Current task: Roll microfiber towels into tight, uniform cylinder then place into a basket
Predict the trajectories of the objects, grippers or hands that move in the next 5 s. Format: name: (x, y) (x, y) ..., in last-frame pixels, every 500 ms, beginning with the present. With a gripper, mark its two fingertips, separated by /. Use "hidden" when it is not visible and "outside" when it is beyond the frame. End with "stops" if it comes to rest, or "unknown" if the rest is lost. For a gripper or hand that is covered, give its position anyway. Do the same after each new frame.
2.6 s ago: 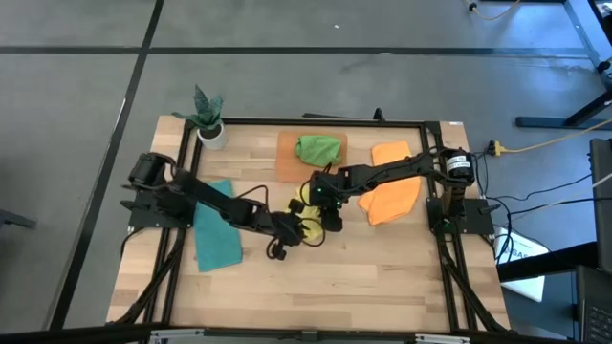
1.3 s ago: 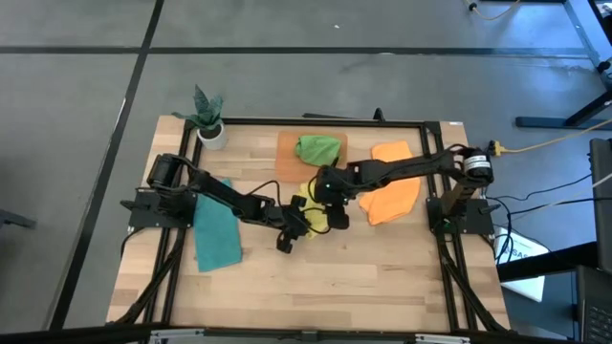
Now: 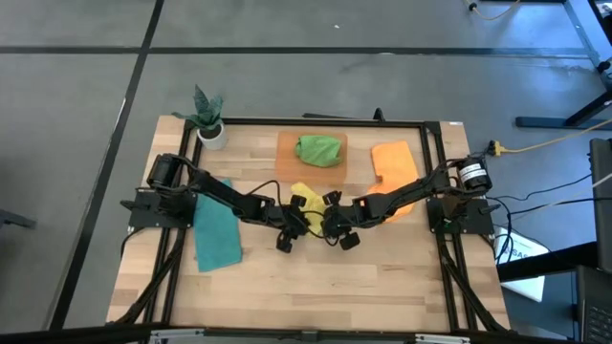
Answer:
yellow microfiber towel: (310, 209) (309, 213) (308, 216) (310, 227) (309, 231) stops
robot's left gripper: (310, 226)/(308, 231) (309, 226)/(308, 232) (303, 223)/(302, 229) (298, 218)/(296, 224) (300, 225)/(298, 231) (300, 227)/(298, 232) (298, 230)/(296, 236) (299, 230)/(297, 236) (303, 236)/(300, 241) stops
robot's right gripper: (328, 225)/(325, 218) (325, 224)/(325, 223) (327, 233)/(327, 233) (328, 240)/(328, 239) (326, 242)/(326, 242) (321, 238)/(321, 238) (319, 235)/(319, 235) (318, 235)/(318, 235) (317, 234)/(317, 233) (317, 236)/(316, 232) (330, 241)/(327, 236)

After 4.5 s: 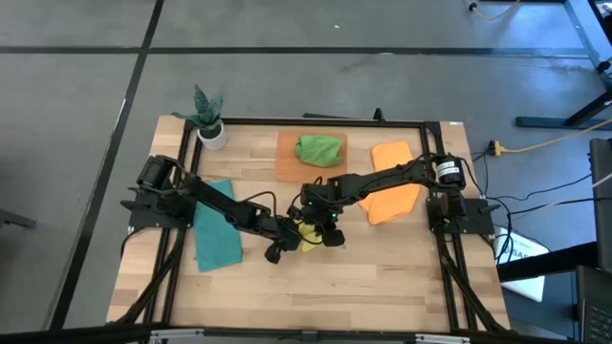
robot's left gripper: (302, 238)/(299, 243) (301, 238)/(298, 244) (301, 238)/(298, 244) (298, 238)/(295, 243) (298, 234)/(295, 240) (284, 228)/(282, 235) (280, 226)/(278, 233) (287, 223)/(286, 230) (296, 225)/(295, 230) stops
robot's right gripper: (317, 236)/(316, 232) (330, 241)/(327, 236) (329, 232)/(329, 226) (332, 229)/(332, 223) (338, 225)/(338, 218) (341, 225)/(340, 218) (328, 245)/(326, 238) (322, 259)/(319, 252) (319, 242)/(317, 236) (318, 251)/(316, 245) (319, 259)/(317, 252)

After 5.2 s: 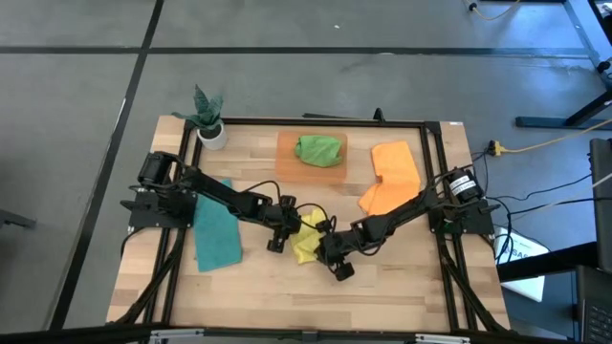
robot's left gripper: (297, 227)/(295, 233) (297, 228)/(295, 233) (295, 238)/(292, 243) (293, 244)/(290, 249) (290, 246)/(287, 251) (293, 239)/(291, 245) (294, 239)/(293, 245) (298, 233)/(298, 239) (297, 236)/(297, 237) (296, 238)/(296, 238) (290, 232)/(290, 232)
robot's right gripper: (319, 258)/(316, 252) (317, 255)/(317, 254) (315, 258)/(315, 258) (308, 241)/(308, 241) (309, 240)/(309, 239) (309, 238)/(309, 237) (309, 237)/(309, 237) (309, 237)/(309, 237) (308, 239)/(308, 237) (314, 239)/(315, 234) (335, 213)/(336, 207)

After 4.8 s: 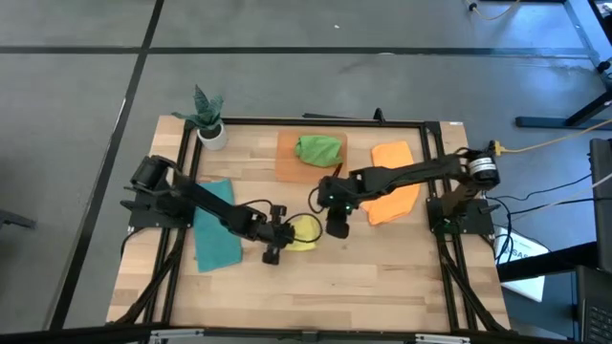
yellow microfiber towel: (301, 232) (305, 216) (308, 181) (318, 158) (323, 167) stops
robot's left gripper: (290, 238)/(290, 238) (295, 219)/(295, 219) (301, 178)/(301, 178) (315, 151)/(315, 151) (317, 169)/(317, 169) (314, 160)/(313, 163) (315, 156)/(314, 160) (299, 174)/(299, 179) (272, 208)/(273, 212) (247, 229)/(248, 234) (232, 230)/(234, 235)
robot's right gripper: (327, 221)/(328, 216) (352, 200)/(354, 193) (357, 196)/(360, 190) (357, 196)/(359, 190) (356, 196)/(358, 190) (355, 196)/(357, 190) (354, 196)/(356, 190) (353, 196)/(355, 190) (343, 196)/(346, 191) (335, 206)/(339, 201) (335, 212)/(338, 206)

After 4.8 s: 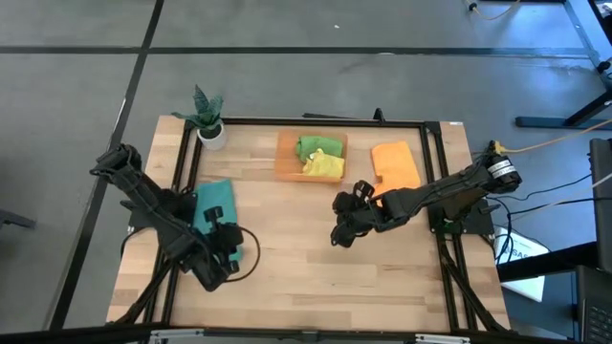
teal microfiber towel: (216, 226) (216, 226) (223, 228) (245, 238) (262, 238) stops
robot's left gripper: (241, 233)/(242, 237) (227, 242)/(228, 246) (229, 239)/(231, 243) (254, 256)/(254, 260) (271, 256)/(271, 260) (260, 261)/(260, 265) (242, 271)/(242, 275) stops
robot's right gripper: (335, 212)/(338, 206) (335, 212)/(338, 206) (335, 212)/(338, 206) (334, 212)/(337, 206) (330, 216)/(332, 209) (312, 251)/(310, 244) (288, 274)/(285, 268) (281, 279)/(277, 274) (280, 277)/(277, 271) (280, 276)/(277, 271) (286, 281)/(280, 272)

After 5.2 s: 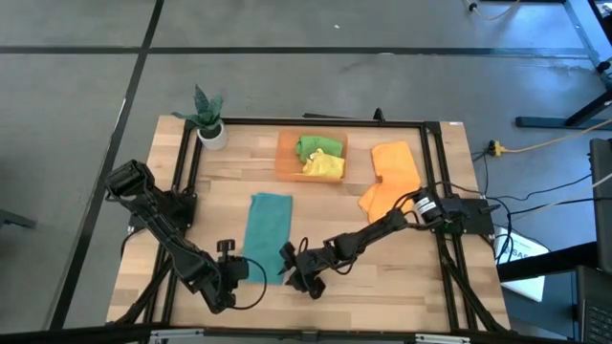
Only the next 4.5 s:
teal microfiber towel: (266, 238) (266, 238) (265, 236) (264, 232) (263, 228) (263, 226) (263, 226) (264, 225) (267, 221) (271, 219)
robot's left gripper: (242, 269)/(242, 276) (242, 270)/(242, 277) (242, 270)/(241, 277) (243, 273)/(242, 280) (243, 273)/(242, 280) (252, 263)/(253, 270) (256, 264)/(258, 270) (251, 264)/(252, 269) (247, 261)/(247, 261) (253, 257)/(253, 257)
robot's right gripper: (286, 283)/(279, 274) (282, 279)/(276, 271) (279, 272)/(279, 271) (274, 266)/(274, 266) (268, 261)/(268, 261) (265, 255)/(265, 255) (266, 255)/(266, 255) (267, 255)/(267, 255) (272, 253)/(272, 253) (283, 252)/(283, 252)

